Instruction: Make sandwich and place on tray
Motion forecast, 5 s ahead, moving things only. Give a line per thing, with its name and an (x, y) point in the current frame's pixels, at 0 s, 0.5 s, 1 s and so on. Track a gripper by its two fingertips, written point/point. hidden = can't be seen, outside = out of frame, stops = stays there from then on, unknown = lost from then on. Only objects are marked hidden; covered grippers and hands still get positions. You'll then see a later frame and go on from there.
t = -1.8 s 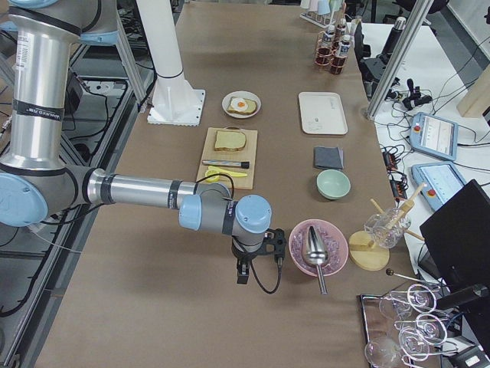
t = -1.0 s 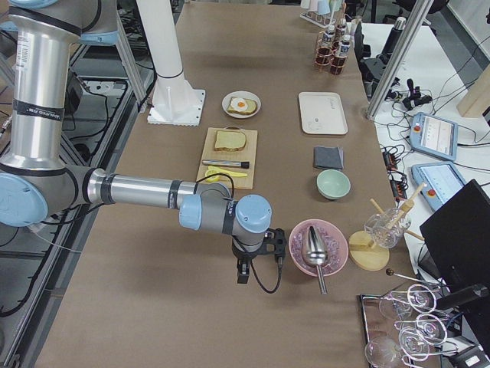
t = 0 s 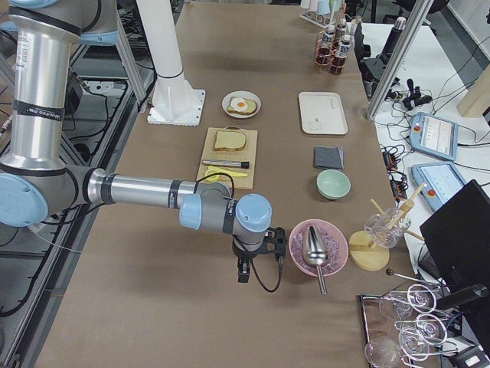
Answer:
robot's left gripper: outside outside outside outside outside outside (288, 20)/(284, 26) (277, 49)/(275, 54) (266, 66)/(264, 71) stops
robot's right gripper: (243, 248)/(242, 276) (243, 248)/(243, 275) (244, 247)/(244, 274) (249, 232)/(250, 259) (263, 209)/(270, 235) (275, 188)/(284, 212) (278, 161)/(283, 182) (267, 136)/(266, 155) (250, 129)/(248, 145) (239, 136)/(236, 150) (236, 142)/(234, 154)

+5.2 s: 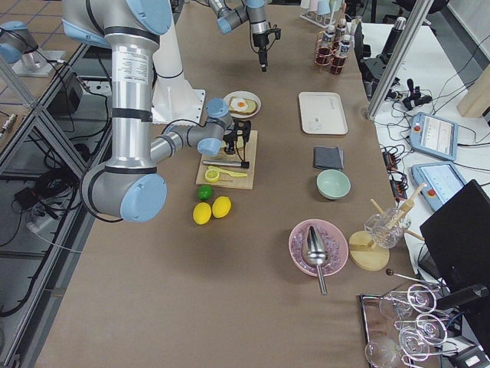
plain bread slice: (230, 140) (230, 140) (233, 138) (235, 135) (241, 124) (245, 112) (243, 106) (241, 99) stops
robot's right gripper: (236, 142)/(234, 153) (237, 142)/(235, 153) (238, 145)/(238, 146) (241, 140)/(241, 141) (246, 127)/(246, 128) (251, 108)/(251, 109) (246, 97)/(246, 98) (245, 96)/(245, 97) (247, 100)/(247, 100) (248, 102)/(248, 105) (254, 97)/(252, 112)

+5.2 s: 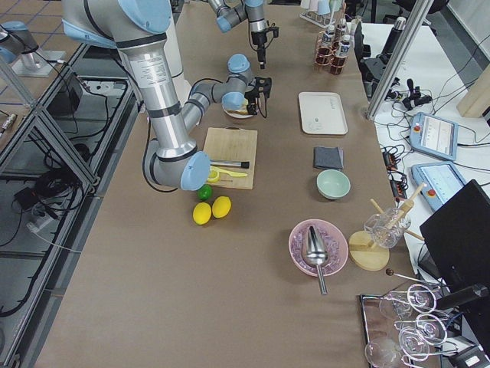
plain bread slice: (243, 100) (243, 100) (243, 100) (243, 100) (243, 100) (243, 100) (243, 100) (242, 99) (243, 98) (255, 94) (267, 90)
round white plate: (241, 105) (241, 105) (241, 105) (241, 105) (241, 105) (241, 105) (241, 105) (240, 105) (242, 103) (253, 100) (265, 96)
bread slice with egg: (242, 107) (242, 107) (242, 107) (242, 107) (242, 107) (242, 107) (241, 106) (240, 106) (242, 105) (253, 101) (265, 97)
fried egg: hidden hidden hidden (240, 103) (240, 103) (240, 103) (239, 103) (238, 103) (240, 102) (252, 98) (263, 94)
robot's left gripper: (263, 65)/(262, 70) (260, 69)/(258, 74) (257, 73)/(255, 78) (255, 76)/(253, 82) (253, 83)/(250, 89) (250, 88)/(248, 92) (245, 91)/(243, 94) (243, 93)/(242, 95) (244, 93)/(244, 93) (255, 86)/(255, 87) (284, 83)/(284, 83)
robot's right gripper: (261, 102)/(259, 118) (277, 128)/(278, 143) (278, 175)/(284, 194) (258, 216)/(266, 239) (242, 237)/(248, 263) (241, 239)/(246, 265) (241, 239)/(246, 265) (240, 240)/(246, 267) (240, 242)/(246, 268) (239, 246)/(244, 273) (238, 250)/(242, 277)

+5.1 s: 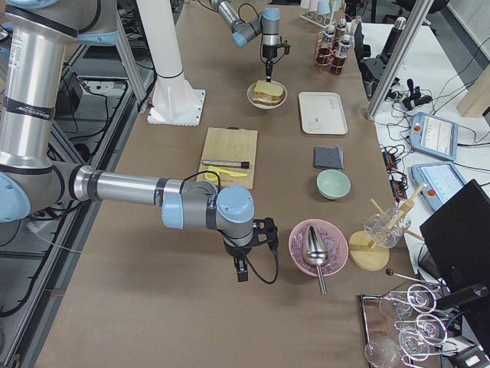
plain bread slice: (269, 90) (296, 95) (323, 101) (325, 104) stops
round white plate: (267, 95) (294, 101) (321, 106) (323, 110) stops
bread slice with egg: (267, 97) (294, 102) (321, 108) (323, 111) stops
fried egg: (265, 94) (292, 99) (319, 105) (321, 108) stops
robot's left gripper: (289, 83)/(289, 83) (315, 85)/(315, 85) (322, 92)/(322, 92) (321, 94)/(321, 95) (320, 81)/(321, 88) (294, 54)/(293, 61) (277, 27)/(275, 33) outside/(270, 7) outside outside outside
robot's right gripper: (238, 250)/(242, 278) (238, 251)/(241, 278) (240, 251)/(244, 279) (239, 253)/(243, 280) (238, 255)/(241, 283) (236, 258)/(238, 286) (235, 261)/(236, 289) (236, 259)/(238, 287) stops

